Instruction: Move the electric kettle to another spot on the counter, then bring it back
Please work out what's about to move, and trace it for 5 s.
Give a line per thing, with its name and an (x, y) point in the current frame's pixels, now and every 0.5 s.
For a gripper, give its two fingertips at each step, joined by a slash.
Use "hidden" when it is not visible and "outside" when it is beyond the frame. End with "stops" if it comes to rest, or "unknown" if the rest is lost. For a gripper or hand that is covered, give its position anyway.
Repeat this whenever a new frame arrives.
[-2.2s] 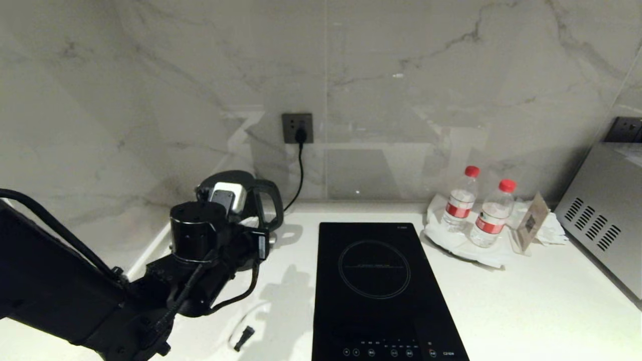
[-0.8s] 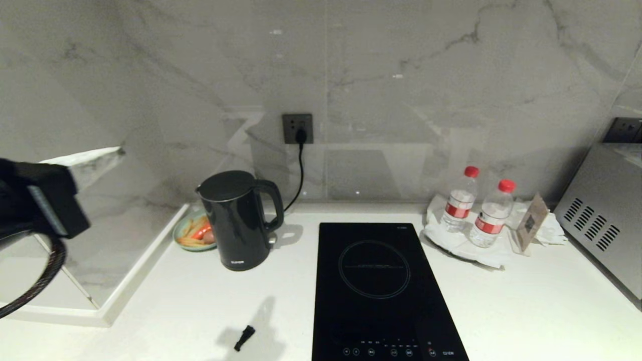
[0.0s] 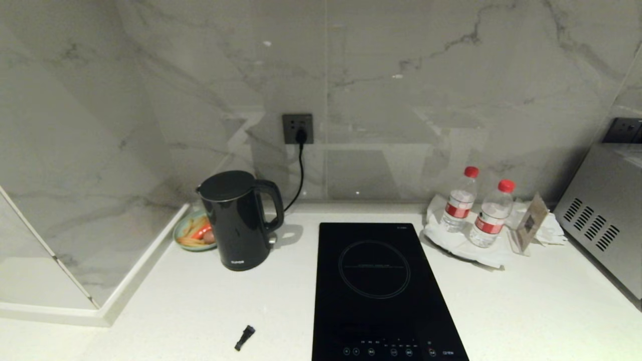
black electric kettle: (239, 220) (239, 220) (239, 220) (239, 220) (239, 220) (239, 220) (238, 219) (235, 213) (226, 202) (221, 198) (221, 198)

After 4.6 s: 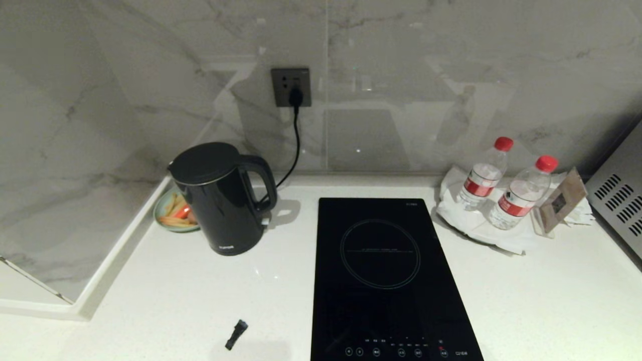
robot's left gripper: outside (7, 312)/(9, 312) (169, 223)/(171, 223) (271, 227)/(273, 228) (310, 228)/(312, 228) (322, 231)/(334, 234) (300, 217)/(330, 223) (277, 213)/(312, 218) (266, 211)/(304, 215) stops

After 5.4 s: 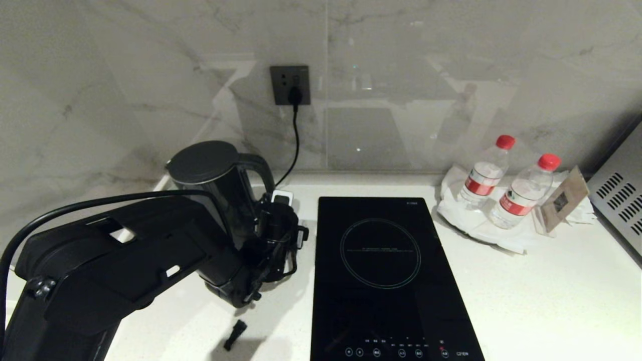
robot's left gripper: (264, 216)/(304, 220) (263, 227)/(304, 232) (268, 232)/(309, 238) (270, 232)/(311, 238) (273, 230)/(313, 236) (274, 228)/(314, 234) (272, 226)/(311, 231) (267, 225)/(306, 230) stops

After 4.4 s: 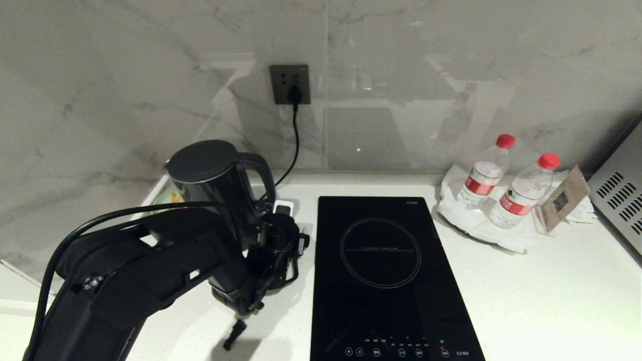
black electric kettle: (221, 198) (221, 198) (221, 198) (221, 198) (221, 198) (221, 198) (221, 198) (221, 198) (220, 196) (216, 188) (211, 180)
robot's left gripper: (265, 222)/(304, 226) (264, 221)/(303, 224) (262, 226)/(302, 231) (257, 218)/(301, 222) (258, 204)/(306, 208) (265, 188)/(312, 191) (258, 178)/(302, 179) (257, 167)/(301, 167) (255, 163)/(295, 162) (269, 163)/(279, 163) (259, 151)/(270, 150)

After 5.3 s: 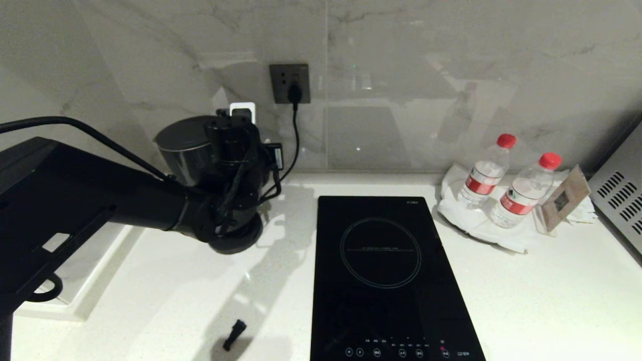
black electric kettle: (209, 175) (182, 186) (161, 193) (148, 199) (141, 210) (138, 226) (125, 261) (108, 301) (96, 310) (89, 313) (89, 313)
robot's left gripper: (255, 138)/(266, 138) (239, 138)/(252, 137) (215, 151)/(230, 151) (202, 149)/(217, 149) (199, 155)/(214, 155) (199, 169)/(213, 170) (183, 208)/(198, 208) (159, 243)/(175, 242) (140, 252)/(156, 249) stops

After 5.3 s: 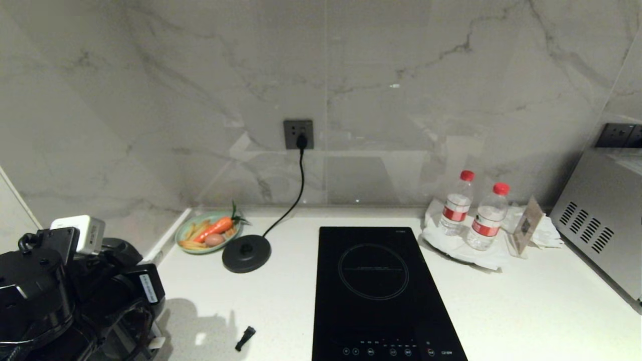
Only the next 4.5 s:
black electric kettle: (89, 313) (89, 313) (88, 313) (80, 317) (79, 317) (79, 317) (79, 316) (77, 313) (72, 302) (73, 281)
robot's left gripper: (140, 252)/(156, 249) (140, 253)/(156, 250) (140, 252)/(156, 249) (131, 257)/(147, 254) (130, 257)/(147, 254) (130, 257)/(147, 254) (130, 256)/(147, 253) (130, 255)/(146, 251) (107, 244)/(123, 239) (104, 220)/(118, 216)

